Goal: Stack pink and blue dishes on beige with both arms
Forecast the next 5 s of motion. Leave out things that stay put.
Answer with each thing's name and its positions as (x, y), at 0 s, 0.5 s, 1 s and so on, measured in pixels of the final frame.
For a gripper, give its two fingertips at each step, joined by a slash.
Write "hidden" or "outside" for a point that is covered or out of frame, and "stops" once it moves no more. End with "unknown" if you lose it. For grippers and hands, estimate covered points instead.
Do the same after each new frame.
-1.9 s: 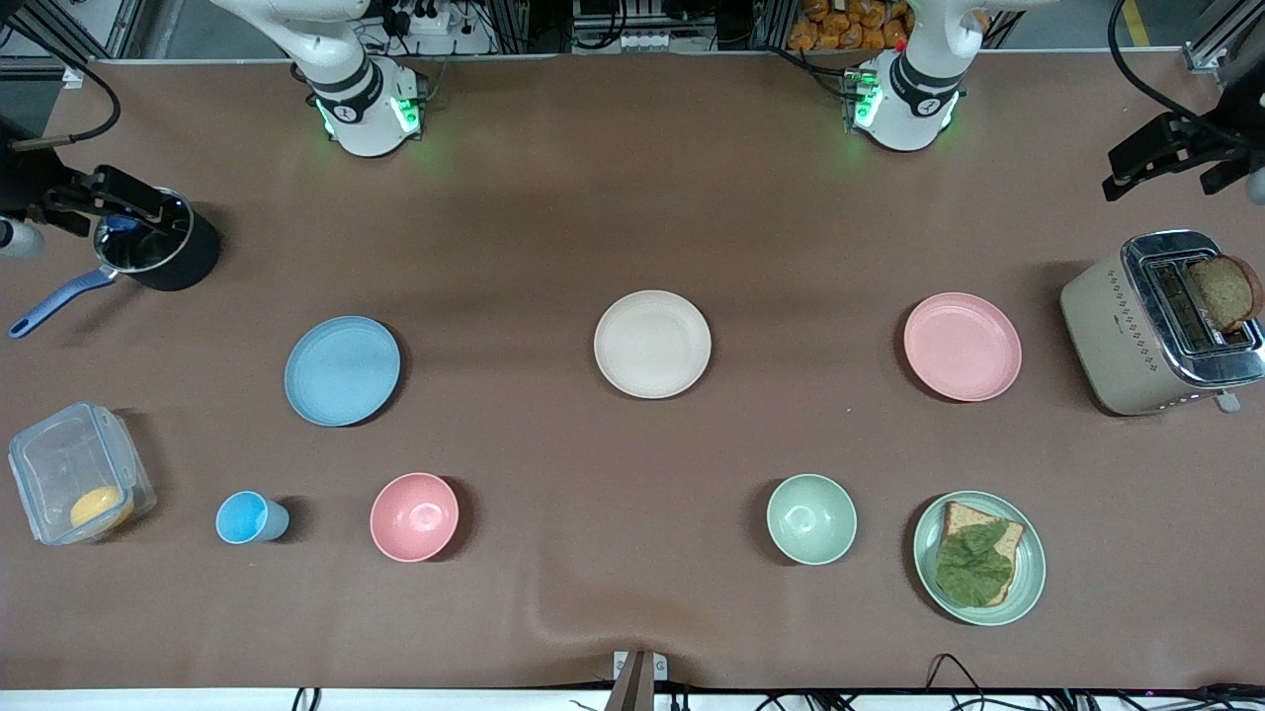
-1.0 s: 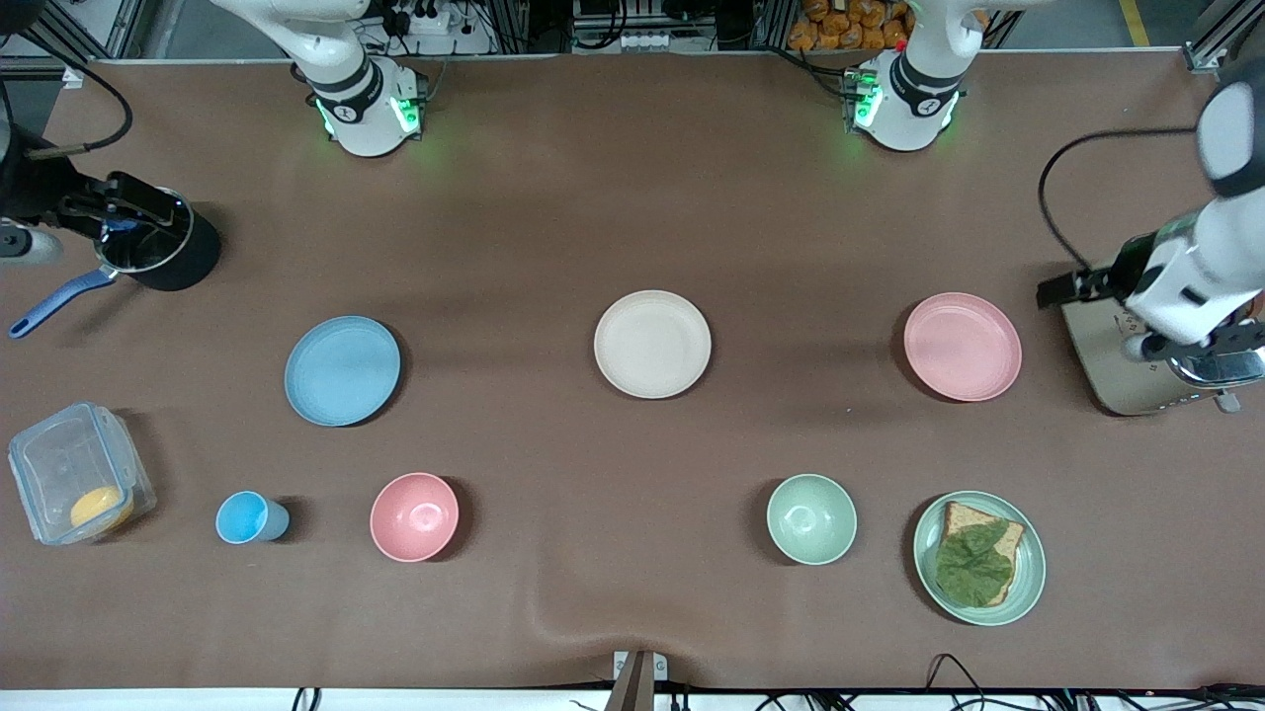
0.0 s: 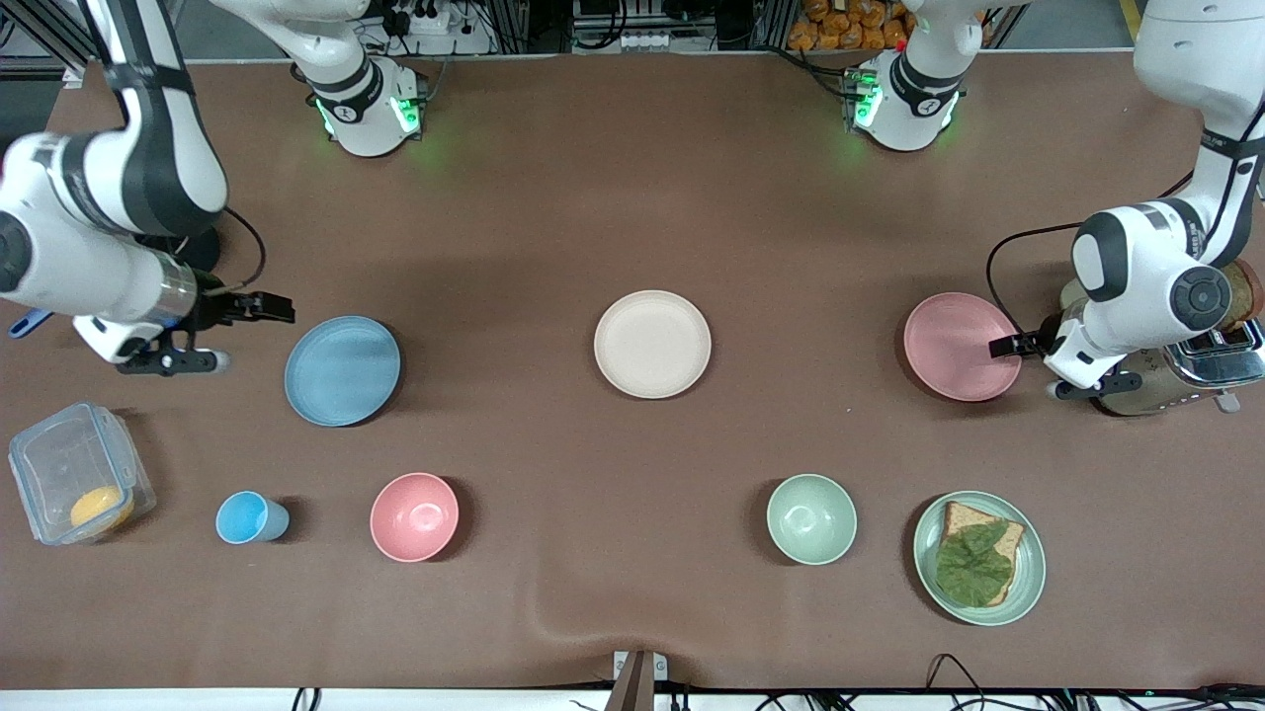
pink plate: (963, 346) (962, 347) (956, 363) (946, 381) (874, 375) (789, 365) (722, 357) (690, 351) (660, 346) (648, 347) (648, 344)
blue plate: (342, 371) (342, 371) (342, 371) (342, 371) (353, 371) (356, 370) (364, 366) (386, 357) (408, 349) (423, 348) (430, 352)
robot's left gripper: (995, 354)/(1045, 347) (988, 359)/(1033, 354) (1001, 359)/(1012, 358) (1008, 376)/(1011, 376) (950, 364)/(953, 363) (835, 347)/(838, 347) (766, 338)/(769, 337) (736, 327)/(739, 326) (714, 334)/(717, 333) (700, 336)/(703, 335) (700, 331)/(702, 330)
robot's right gripper: (234, 320)/(291, 317) (262, 349)/(312, 351) (267, 358)/(314, 361) (281, 359)/(325, 362) (307, 359)/(320, 361) (309, 362)/(312, 362) (292, 357)/(294, 358) (293, 350)/(295, 350) (356, 344)/(358, 344) (363, 344)/(365, 343) (368, 346)/(370, 346)

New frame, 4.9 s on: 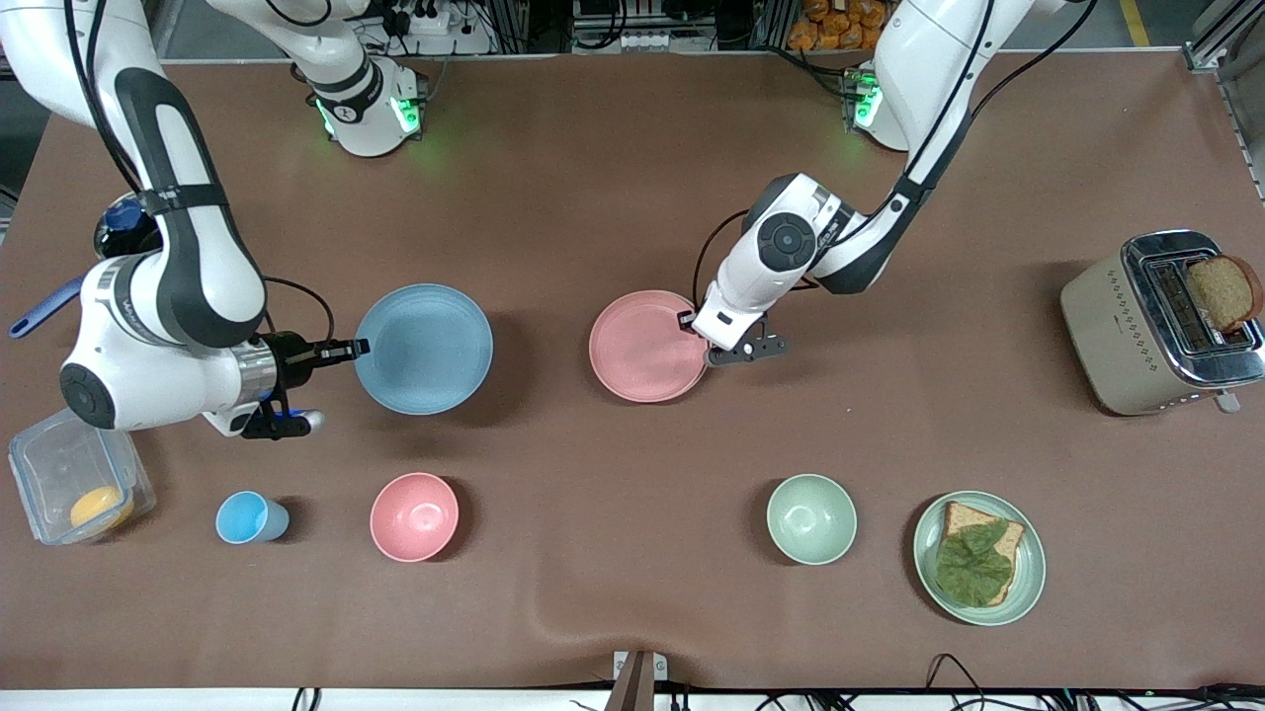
blue plate: (423, 348) (459, 368) (502, 368) (550, 360) (597, 351) (634, 345) (644, 342) stops
robot's left gripper: (700, 333)/(702, 332) (701, 324)/(704, 324) (700, 323)/(703, 323) (688, 324)/(725, 316) (814, 307)/(883, 287) (999, 299)/(1076, 278) (1069, 273)/(1150, 255) (1076, 271)/(1160, 254) (1063, 260)/(1149, 245) (1053, 258)/(1136, 245) (1053, 255)/(1135, 242)
robot's right gripper: (364, 345)/(366, 345) (405, 358)/(407, 358) (440, 356)/(442, 356) (474, 349)/(477, 350) (546, 334)/(548, 334) (583, 323)/(585, 323) (591, 323)/(593, 324) (588, 320)/(602, 322) (513, 331)/(560, 340) (356, 341)/(404, 344) (246, 316)/(300, 308)

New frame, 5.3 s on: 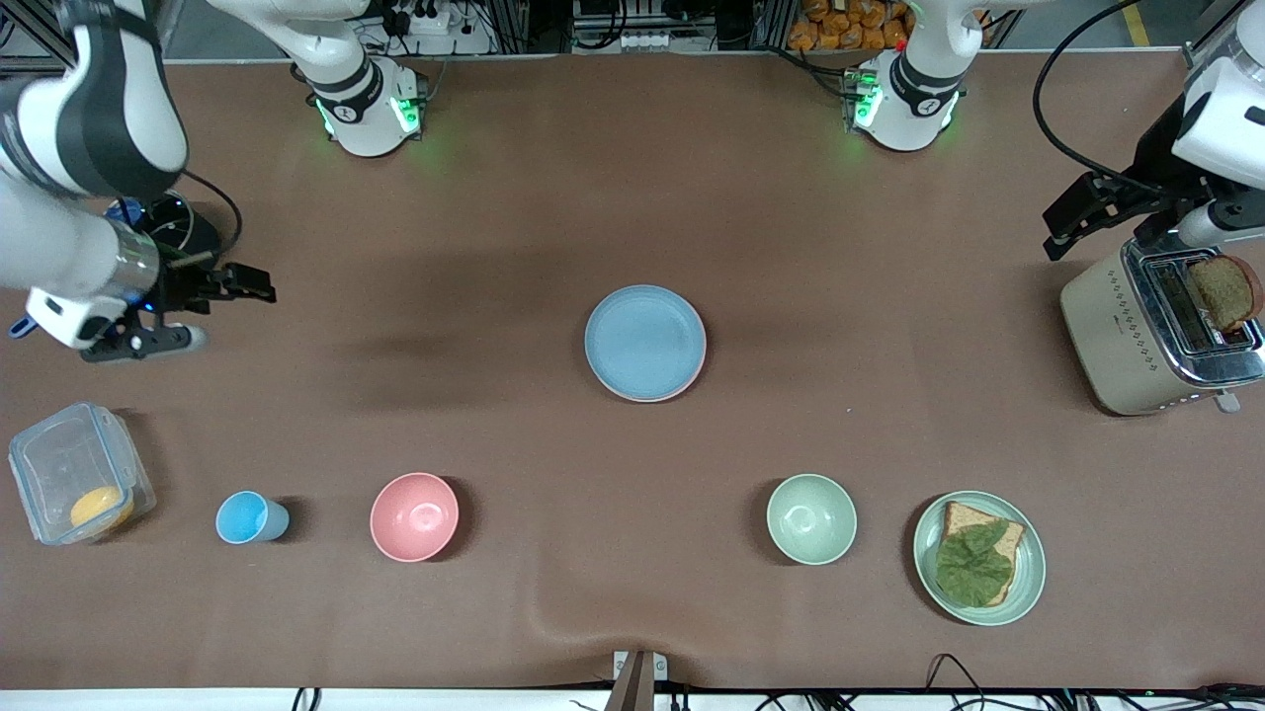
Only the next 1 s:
robot's left gripper: (1053, 254)/(1135, 241) (1043, 244)/(1125, 232) (1068, 233)/(1154, 231)
robot's right gripper: (212, 308)/(273, 297) (147, 280)/(218, 264) (107, 263)/(185, 245)

